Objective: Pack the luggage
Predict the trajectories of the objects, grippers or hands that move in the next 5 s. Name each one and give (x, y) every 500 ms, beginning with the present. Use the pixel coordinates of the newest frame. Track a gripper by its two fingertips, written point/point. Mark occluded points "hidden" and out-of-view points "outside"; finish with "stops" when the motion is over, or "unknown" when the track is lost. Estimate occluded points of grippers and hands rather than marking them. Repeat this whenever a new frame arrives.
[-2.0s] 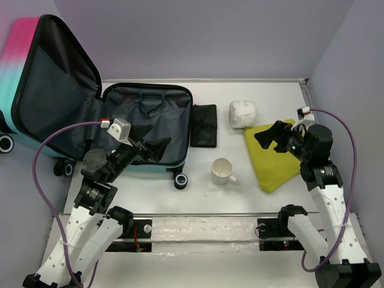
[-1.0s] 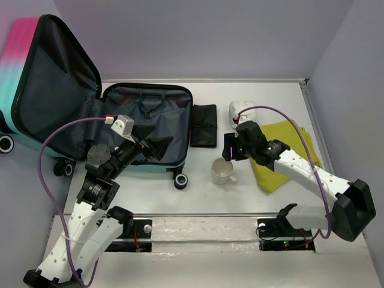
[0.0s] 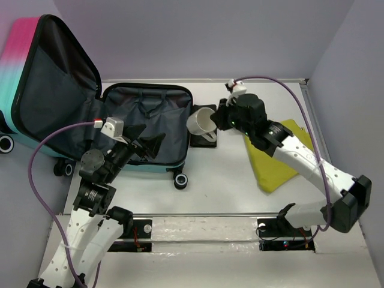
white mug: (202, 123) (151, 123) (142, 145) (143, 147) stops
black pouch: (203, 126) (203, 126) (203, 126) (203, 126) (204, 126) (201, 125) (171, 120) (159, 118) stops
white wrapped roll: hidden (242, 114) (242, 114) (242, 114) (242, 114) (242, 114) (242, 114) (242, 114) (245, 113) (232, 107) (162, 110)
robot's left gripper: (146, 124)/(164, 131) (130, 122)/(151, 124) (125, 123)/(146, 123) (126, 123)/(147, 123) (128, 124)/(149, 124) stops
robot's right gripper: (210, 115)/(211, 115) (157, 115)/(158, 114) (144, 134)/(155, 124) (198, 104)/(213, 102) (207, 135)/(217, 135) (220, 132)/(220, 132) (182, 102)/(191, 101) (236, 100)/(254, 104) (246, 113)/(255, 115) (245, 101)/(245, 101) (160, 108)/(172, 103)

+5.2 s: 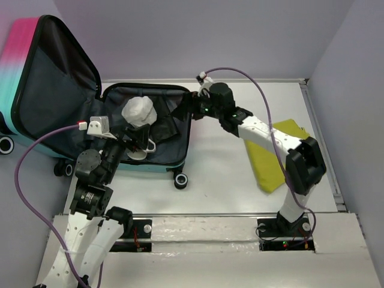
white wrapped roll: (139, 112) (120, 120) (119, 122) (118, 123) (118, 123) (118, 123) (118, 123) (118, 123) (118, 123) (118, 123) hidden
folded yellow cloth: (281, 154) (281, 154) (277, 150) (270, 144) (264, 142) (264, 142) (264, 142) (260, 142) (241, 131) (184, 105) (147, 117)
robot's left gripper: (129, 122)/(148, 123) (136, 123)/(155, 126) (149, 125)/(166, 130) (173, 131)/(188, 135) (225, 134)/(244, 139) (224, 131)/(241, 133) (227, 130)/(241, 130) (235, 128)/(235, 128) (231, 107)/(232, 107) (163, 73)/(164, 73) (97, 117)/(113, 105)
robot's right gripper: (173, 112)/(187, 109) (291, 130)/(305, 145) (302, 155)/(312, 173) (295, 143)/(299, 151) (290, 142)/(293, 147) (289, 142)/(291, 146) (289, 142)/(291, 146) (288, 143)/(290, 146) (263, 131)/(265, 133) (219, 103)/(220, 104) (160, 122)/(172, 124)

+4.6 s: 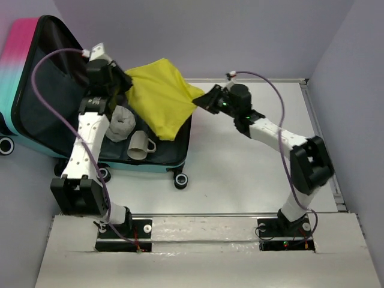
folded yellow cloth: (162, 97) (142, 124) (139, 129) (139, 129) (139, 129) (140, 128) (140, 124) stops
robot's left gripper: (131, 77)/(132, 77) (95, 113)/(111, 100) (101, 123)/(120, 113) (126, 152)/(143, 144) (131, 152)/(147, 145) (134, 151)/(150, 144) (137, 150)/(153, 144) (129, 145)/(146, 138) (61, 149)/(81, 130) (37, 156)/(48, 141) (35, 149)/(38, 145)
robot's right gripper: (194, 101)/(196, 102) (160, 121)/(172, 123) (164, 110)/(171, 109) (168, 116)/(184, 113) (160, 117)/(174, 113) (166, 118)/(169, 118) (164, 107)/(165, 106) (155, 103)/(169, 97) (177, 109)/(190, 99) (187, 138)/(198, 128) (199, 128)/(211, 124)

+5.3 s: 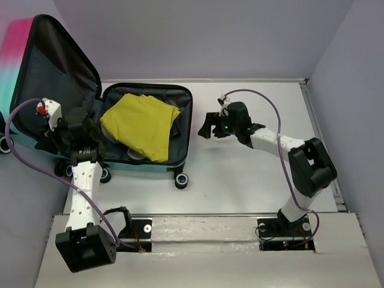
pink and teal suitcase: (89, 107) (95, 104) (120, 106) (132, 113) (143, 118) (159, 118) (162, 118) (166, 118) (177, 119) (188, 124) (188, 124)
folded yellow cloth: (141, 125) (141, 125) (141, 125) (141, 125) (147, 125) (161, 126) (164, 126) (168, 125) (175, 124) hidden hidden
robot's left gripper: (36, 145)/(39, 141) (54, 135)/(57, 132) (102, 133)/(105, 132) (153, 138)/(179, 143) (105, 111)/(128, 102) (92, 110)/(112, 98) (92, 121)/(106, 108) (102, 139)/(114, 125) (122, 155)/(135, 142) (103, 113)/(121, 101) (120, 85)/(137, 74)
robot's right gripper: (198, 133)/(211, 131) (191, 129)/(199, 131) (186, 127)/(188, 128) (187, 126)/(188, 127) (193, 127)/(194, 127) (219, 123)/(228, 126) (237, 122)/(237, 122) (216, 116)/(216, 116) (217, 101)/(219, 101) (235, 73)/(250, 75) (221, 123)/(221, 123)

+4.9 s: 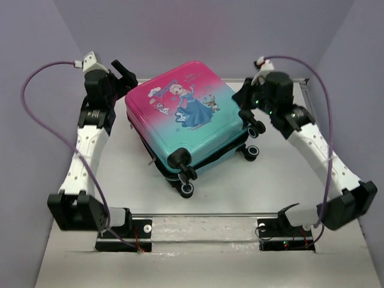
pink and teal suitcase: (188, 124) (188, 124) (187, 123) (184, 122) (177, 120) (178, 120) (178, 120) (178, 120) (177, 120) (175, 119) (179, 121)
robot's left gripper: (116, 86)/(133, 74) (124, 72)/(139, 63) (136, 85)/(150, 77) (130, 111)/(143, 102) (130, 136)/(146, 127) (132, 136)/(148, 127) (120, 90)/(139, 80) (119, 85)/(135, 75) (124, 75)/(138, 66) (123, 101)/(136, 91) (114, 81)/(129, 70)
robot's right gripper: (233, 96)/(233, 96) (228, 166)/(228, 166) (232, 150)/(232, 150) (232, 125)/(232, 125) (202, 75)/(215, 78) (222, 106)/(222, 106) (225, 152)/(225, 152) (224, 152)/(224, 152) (222, 152)/(222, 152) (225, 138)/(225, 138) (227, 133)/(237, 131)

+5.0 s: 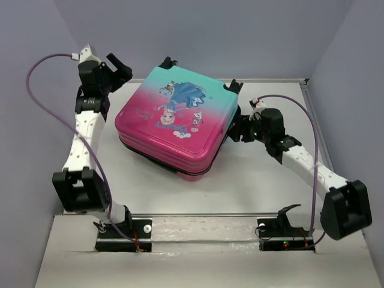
pink and teal suitcase: (179, 121) (179, 121) (179, 121) (180, 120) (183, 118) (185, 116) (187, 113) (187, 113) stops
robot's left gripper: (114, 81)/(129, 69) (153, 141)/(169, 142) (170, 164)/(184, 168) (176, 165)/(191, 168) (183, 160)/(198, 161) (187, 157)/(204, 158) (189, 125)/(208, 127) (113, 87)/(130, 77) (115, 103)/(128, 91) (123, 107)/(135, 95) (139, 125)/(153, 115)
robot's right gripper: (227, 133)/(237, 132) (213, 171)/(219, 166) (207, 165)/(212, 160) (207, 165)/(207, 165) (205, 175)/(205, 175) (200, 179)/(200, 179) (194, 175)/(194, 175) (204, 186)/(204, 186) (240, 140)/(240, 140) (234, 120)/(234, 120) (230, 102)/(235, 103)

